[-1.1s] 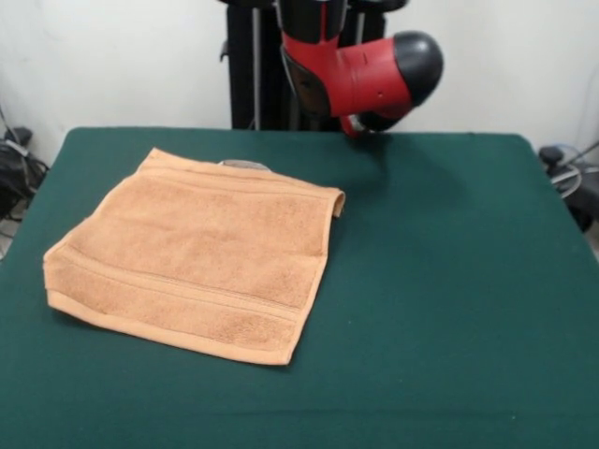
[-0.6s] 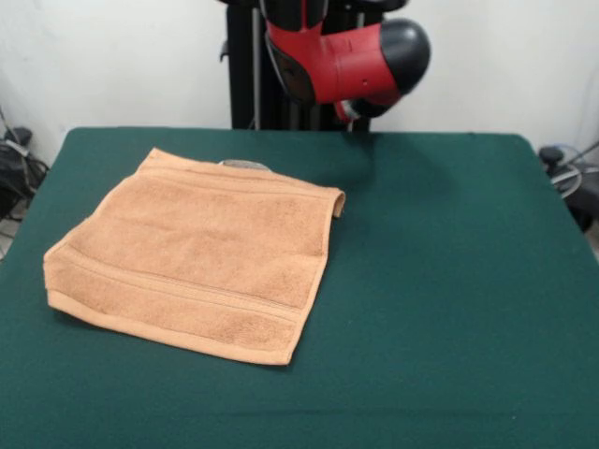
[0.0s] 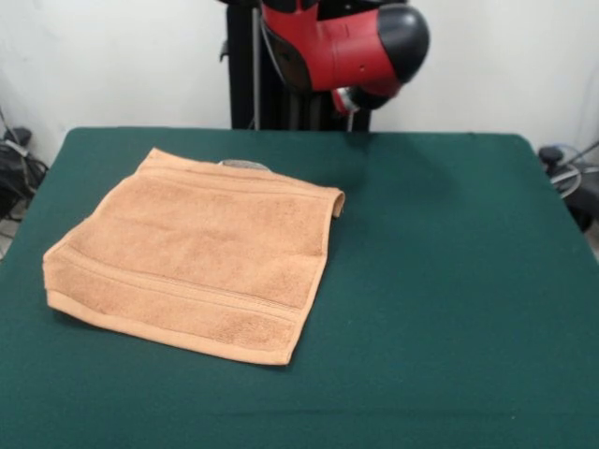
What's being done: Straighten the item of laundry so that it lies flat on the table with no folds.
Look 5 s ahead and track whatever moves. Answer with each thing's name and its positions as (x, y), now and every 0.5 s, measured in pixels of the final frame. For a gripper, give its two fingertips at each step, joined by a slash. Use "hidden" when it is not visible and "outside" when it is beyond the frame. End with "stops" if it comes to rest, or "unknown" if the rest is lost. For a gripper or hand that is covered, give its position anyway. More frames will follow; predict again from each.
gripper: (361, 107)/(341, 115) (363, 113)/(344, 121) (368, 125)/(349, 133) (366, 126)/(347, 134) (364, 124)/(345, 132) (364, 122)/(345, 130) (364, 120)/(344, 128) (365, 120)/(345, 128) (365, 120)/(345, 128) (367, 120)/(347, 128) (370, 121)/(350, 130)

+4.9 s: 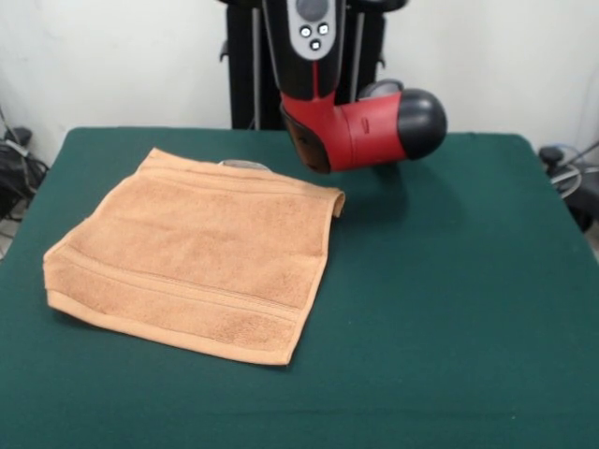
gripper: (370, 121)/(350, 130) (372, 122)/(352, 131) (374, 122)/(354, 130) (376, 121)/(356, 130) (382, 142)/(361, 151) (389, 158)/(367, 167) (394, 165)/(371, 173) (394, 165)/(371, 173) (394, 165)/(371, 173) (401, 165)/(376, 172) (408, 159)/(381, 166)

